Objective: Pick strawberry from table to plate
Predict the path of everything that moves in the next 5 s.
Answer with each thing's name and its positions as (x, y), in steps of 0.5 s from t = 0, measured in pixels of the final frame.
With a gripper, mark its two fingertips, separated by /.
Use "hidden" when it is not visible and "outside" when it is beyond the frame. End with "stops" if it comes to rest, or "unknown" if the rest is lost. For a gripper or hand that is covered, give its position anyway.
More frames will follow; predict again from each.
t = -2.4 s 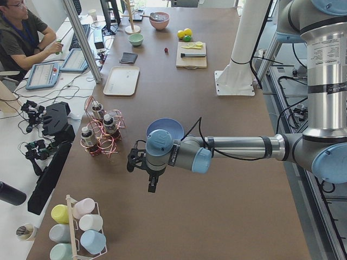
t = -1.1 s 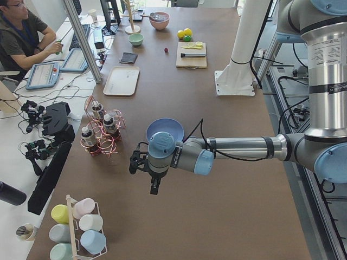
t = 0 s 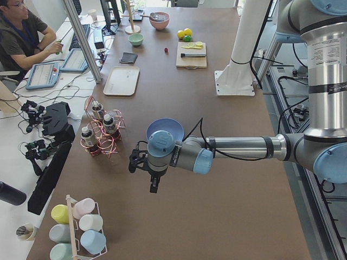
blue plate: (165, 133) (165, 133) (165, 133) (165, 133) (165, 133) (165, 133) (165, 133) (165, 134) (164, 132) (164, 130) (163, 112)
robot's left gripper: (154, 188)/(157, 169) (154, 188)/(157, 169) (157, 190)/(160, 171) (159, 192)/(162, 172) (159, 177)/(160, 159) (160, 160)/(161, 144) (160, 151)/(161, 138) (160, 152)/(161, 141) (161, 153)/(161, 143) (161, 147)/(161, 146) (162, 125)/(162, 125)
robot's right gripper: (178, 7)/(176, 3) (178, 7)/(176, 3) (178, 7)/(176, 3) (178, 7)/(176, 4) (177, 9)/(176, 6) (175, 11)/(174, 8) (175, 14)/(174, 11) stops

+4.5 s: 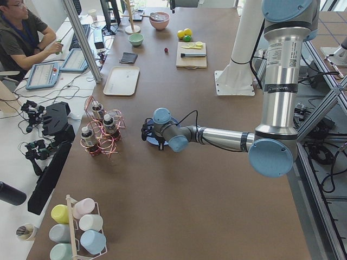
blue plate: (164, 131) (163, 112) (169, 96) (175, 79) stops
robot's left gripper: (161, 147)/(161, 146) (162, 126)/(162, 125) (170, 99)/(170, 98) (179, 89)/(179, 88) (180, 89)/(179, 88) (180, 92)/(178, 84) (179, 95)/(176, 84) (178, 95)/(176, 85) (178, 95)/(176, 85) (177, 94)/(174, 84) (171, 95)/(169, 85)
robot's right gripper: (175, 14)/(174, 11) (175, 14)/(173, 11) (173, 15)/(171, 12) (171, 17)/(169, 14) (168, 21)/(167, 18) (165, 34)/(164, 30) (165, 47)/(164, 42) (166, 51)/(165, 46) (167, 51)/(166, 49) (166, 51)/(166, 49) (166, 57)/(166, 56)

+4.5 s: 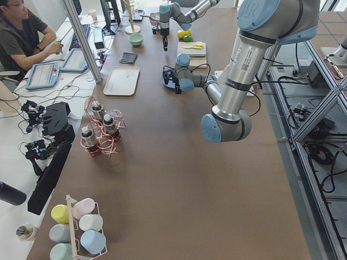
red strawberry: (165, 49) hidden hidden hidden hidden hidden hidden (179, 78) stops
robot's left gripper: (177, 94)/(174, 84) (171, 95)/(169, 85) (161, 106)/(161, 95) (161, 108)/(160, 97) (161, 107)/(160, 97) (160, 107)/(160, 96) (154, 108)/(153, 96) (145, 129)/(148, 116) (141, 164)/(148, 147) (145, 184)/(151, 165) (151, 191)/(155, 171)
robot's right gripper: (166, 51)/(166, 49) (166, 57)/(166, 56) (174, 71)/(174, 69) (179, 78)/(179, 76) (178, 80)/(179, 78) (175, 77)/(176, 73) (163, 48)/(165, 43) (163, 21)/(163, 17) (171, 6)/(169, 2) (172, 3)/outside (171, 2)/outside

